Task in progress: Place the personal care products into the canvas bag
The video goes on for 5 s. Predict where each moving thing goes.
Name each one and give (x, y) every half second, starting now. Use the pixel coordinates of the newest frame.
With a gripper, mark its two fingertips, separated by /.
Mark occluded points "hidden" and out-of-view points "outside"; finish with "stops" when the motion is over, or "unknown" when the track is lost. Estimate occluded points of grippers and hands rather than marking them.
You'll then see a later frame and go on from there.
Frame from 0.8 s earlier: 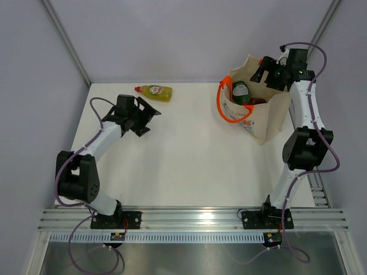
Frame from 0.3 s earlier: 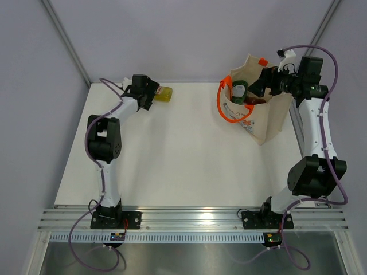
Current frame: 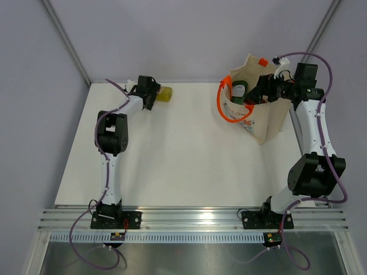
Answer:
yellow dish soap bottle: (156, 92) (158, 91) (160, 109) (176, 125) (184, 133) (188, 131) (197, 136) (203, 143) (204, 146) (199, 150) (194, 154)
robot's left gripper: (152, 103)/(157, 88) (154, 95)/(156, 89) (152, 111)/(156, 108) (152, 144)/(163, 142) (163, 145)/(176, 136) (181, 130)/(192, 120) (199, 131)/(204, 129) (199, 139)/(204, 137) (199, 140)/(204, 139) (196, 145)/(203, 143) (196, 154)/(199, 152)
robot's right gripper: (246, 96)/(259, 92) (246, 95)/(259, 92) (246, 97)/(257, 93) (231, 113)/(240, 108) (221, 130)/(229, 123) (221, 131)/(230, 124) (219, 137)/(229, 130) (206, 155)/(219, 149) (215, 147)/(220, 145) (210, 152)/(212, 151) (202, 156)/(204, 155)

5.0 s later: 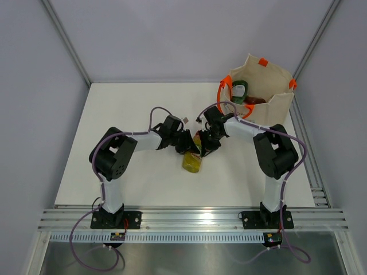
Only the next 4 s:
yellow dish soap bottle: (194, 155) (184, 158) (182, 135) (182, 122) (181, 118) (183, 116) (205, 88) (245, 75) (263, 81)
robot's left gripper: (196, 154)/(199, 153) (186, 156)/(190, 154) (185, 135)/(187, 133) (184, 118)/(185, 115) (183, 114)/(184, 112) (176, 109)/(180, 103) (152, 110)/(165, 105) (138, 122)/(151, 117) (132, 131)/(146, 124)
robot's right gripper: (202, 155)/(204, 155) (206, 136)/(215, 127) (195, 138)/(199, 134) (180, 137)/(183, 137) (177, 128)/(177, 130) (178, 132)/(179, 134) (198, 102)/(198, 104) (249, 64)/(256, 64) (258, 95)/(266, 94)

